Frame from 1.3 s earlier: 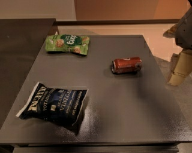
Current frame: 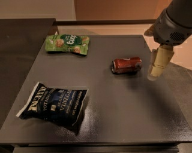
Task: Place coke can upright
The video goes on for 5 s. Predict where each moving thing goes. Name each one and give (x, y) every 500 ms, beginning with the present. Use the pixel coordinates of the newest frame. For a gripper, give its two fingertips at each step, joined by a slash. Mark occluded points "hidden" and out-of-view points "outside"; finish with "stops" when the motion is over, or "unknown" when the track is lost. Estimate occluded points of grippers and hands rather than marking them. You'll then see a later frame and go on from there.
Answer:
red coke can: (127, 65) (127, 65) (127, 65) (127, 65) (127, 65) (128, 67) (128, 67) (129, 60) (131, 55) (129, 55) (127, 53)
robot gripper: (152, 79)/(145, 34) (142, 76)/(134, 36) (135, 77)/(124, 39) (131, 80)/(119, 46) (128, 83)/(116, 51) (124, 79)/(117, 57) (123, 76)/(118, 58) (123, 67)/(120, 51) (123, 61)/(123, 45) (121, 57)/(123, 44) (119, 54)/(123, 42)

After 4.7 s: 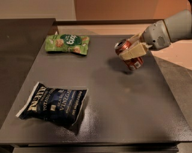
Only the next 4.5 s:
red coke can: (129, 55) (126, 53) (124, 52) (123, 53) (123, 55) (122, 57) (122, 60) (122, 62) (121, 63) (122, 63)
robot gripper: (120, 56)/(123, 44) (118, 53)/(122, 42) (117, 52)/(122, 42) (117, 53)/(122, 43) (117, 54)/(122, 44) (117, 57)/(123, 47) (117, 60)/(122, 50) (117, 62)/(122, 51) (116, 63)/(121, 52) (116, 70)/(122, 47)

